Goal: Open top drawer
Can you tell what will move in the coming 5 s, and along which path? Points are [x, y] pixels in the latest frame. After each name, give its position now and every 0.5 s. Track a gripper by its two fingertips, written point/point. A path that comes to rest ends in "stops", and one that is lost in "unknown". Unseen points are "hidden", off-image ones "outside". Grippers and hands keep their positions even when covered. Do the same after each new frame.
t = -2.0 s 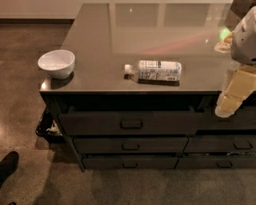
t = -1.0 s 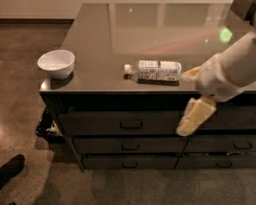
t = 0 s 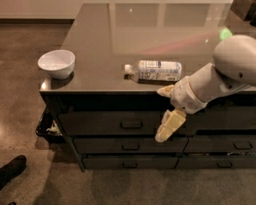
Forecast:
robot gripper with yellow fingers: [157, 92]/[158, 140] [150, 97]/[152, 144] [147, 99]/[150, 145] [145, 103]/[146, 149] [137, 113]/[136, 159] [137, 110]/[137, 156] [138, 102]/[138, 147] [138, 107]/[138, 150] [138, 108]/[138, 151] [138, 108]/[138, 151] [134, 110]/[136, 151]

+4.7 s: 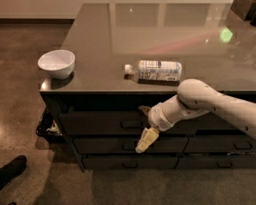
dark gray drawer: [130, 121] [129, 124] [129, 125] [129, 125] [130, 126] [130, 129] stops
robot gripper with yellow fingers: [138, 108]/[138, 151] [131, 110]/[134, 151] [129, 111]/[133, 151] [130, 113]/[134, 155] [132, 118]/[138, 163] [140, 129]/[146, 178] [140, 129]/[147, 179] [136, 124]/[144, 171] [130, 115]/[138, 155] [128, 113]/[133, 152] [127, 118]/[133, 160]

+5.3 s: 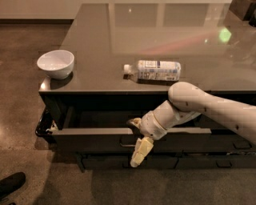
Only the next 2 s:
dark gray drawer: [130, 131] [131, 136] [131, 140] [131, 146] [132, 151]
robot gripper with yellow fingers: [127, 122]/[133, 166] [127, 131]/[134, 178] [127, 140]/[134, 191] [127, 150]/[134, 202] [129, 160]/[138, 203]

